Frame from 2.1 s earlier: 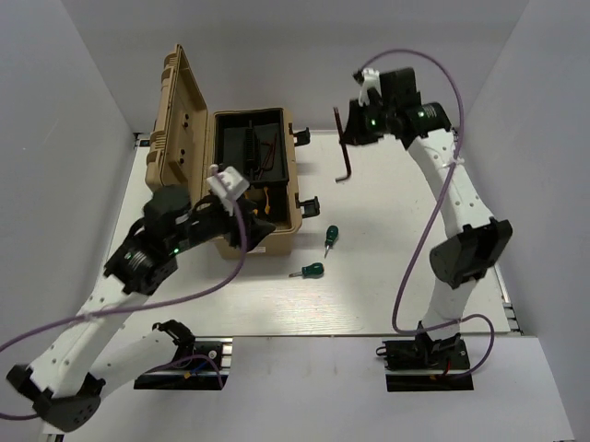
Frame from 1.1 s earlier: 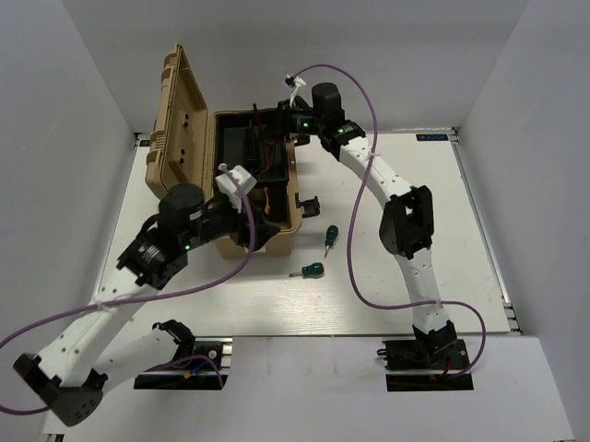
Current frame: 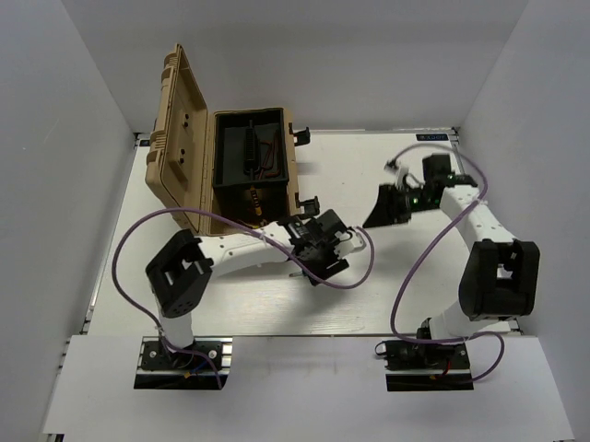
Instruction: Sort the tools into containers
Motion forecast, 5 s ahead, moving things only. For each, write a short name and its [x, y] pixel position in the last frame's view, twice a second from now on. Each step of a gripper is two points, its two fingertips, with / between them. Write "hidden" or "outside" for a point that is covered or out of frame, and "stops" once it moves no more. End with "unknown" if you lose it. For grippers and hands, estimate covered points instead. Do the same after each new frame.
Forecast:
green stubby screwdriver: [309, 271] [309, 271] [309, 271] [311, 274] hidden hidden hidden hidden hidden [228, 158] [228, 158]
green stubby screwdriver: hidden hidden hidden hidden [330, 239] [330, 239] [330, 239] [330, 239] [330, 239] [331, 241] [359, 211]
robot's left gripper: [311, 261]/[320, 280] [307, 256]/[318, 278] [311, 266]/[316, 276] [315, 268]/[319, 278] [310, 193]/[320, 202] [244, 141]/[256, 142] [228, 144]/[240, 145] [223, 139]/[246, 140] [233, 179]/[257, 187] [230, 182]/[254, 192] [233, 188]/[241, 191]
robot's right gripper: [362, 225]/[372, 224] [361, 235]/[368, 231] [362, 238]/[368, 234] [367, 234]/[374, 231] [377, 229]/[377, 229] [373, 229]/[374, 228] [354, 238]/[369, 237] [334, 233]/[352, 232] [319, 231]/[337, 230] [325, 234]/[334, 233] [353, 208]/[364, 205]

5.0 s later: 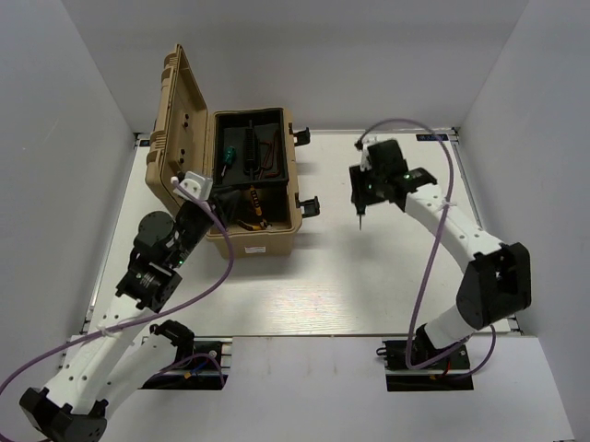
green stubby screwdriver: [360, 210] [302, 159] [256, 147] [236, 164] [234, 167] stops
tan toolbox lid: [180, 138] [180, 138] [180, 138] [180, 138] [180, 138] [180, 138] [180, 138] [180, 138] [180, 138] [185, 138] [216, 150]
robot's left gripper: [234, 188]/[239, 190] [226, 187]/[232, 190] [222, 186]/[231, 189] [216, 185]/[228, 189] [213, 183]/[241, 195] [251, 197]/[251, 197] [124, 112]/[130, 111] [109, 148]/[130, 139] [95, 125]/[123, 112] [118, 154]/[140, 141] [197, 142]/[212, 141]
robot's right gripper: [353, 200]/[364, 198] [293, 147]/[302, 142] [244, 134]/[251, 127] [228, 155]/[236, 148] [228, 158]/[240, 146] [284, 127]/[285, 126] [362, 208]/[362, 208] [364, 245]/[364, 245] [363, 254]/[363, 254] [364, 250]/[364, 250] [367, 249]/[367, 249]

